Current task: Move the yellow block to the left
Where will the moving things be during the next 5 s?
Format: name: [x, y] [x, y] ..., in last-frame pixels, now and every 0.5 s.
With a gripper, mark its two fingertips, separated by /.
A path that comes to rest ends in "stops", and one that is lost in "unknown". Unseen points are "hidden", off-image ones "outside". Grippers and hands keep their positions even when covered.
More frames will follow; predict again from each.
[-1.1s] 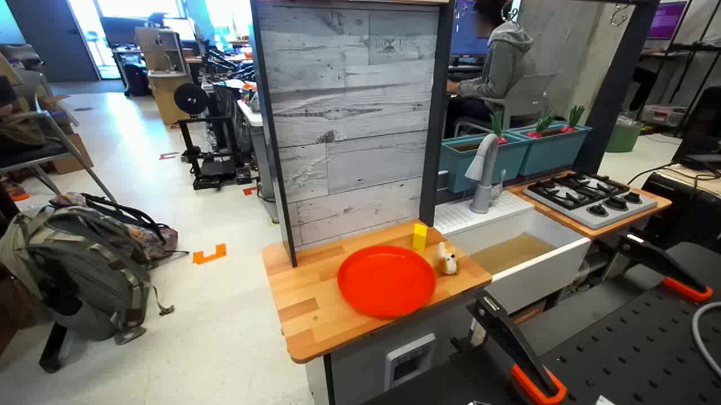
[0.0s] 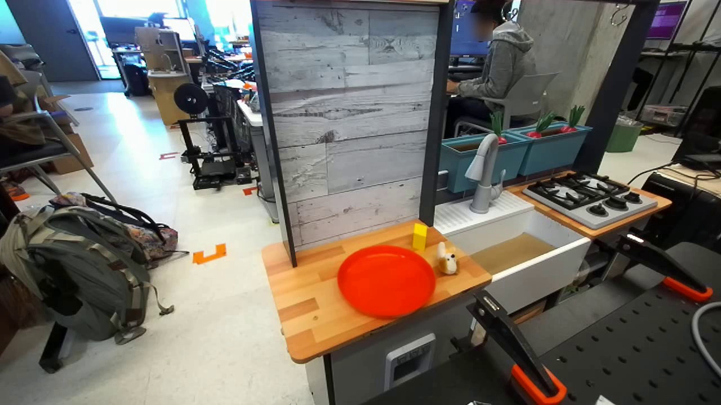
gripper: outside outside outside [546, 32]/[484, 36] [505, 135]/[455, 135] [490, 181]/[445, 180] [490, 188]/[444, 185] [470, 214]/[428, 209] [451, 232]/[411, 225] [434, 244]/[414, 241] [426, 244]/[413, 242]

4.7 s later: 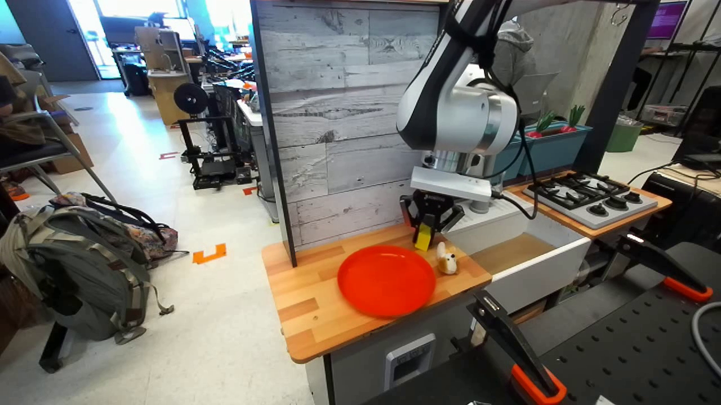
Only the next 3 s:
yellow block: [422, 237] [416, 234] [380, 239] [352, 255] [328, 270] [323, 277] [319, 282]
gripper: [429, 245]/[416, 242] [422, 242]/[409, 240] [387, 244]/[373, 244] [350, 259]/[334, 261] [336, 276]/[320, 279] [332, 282]/[312, 286] [341, 276]/[296, 285]

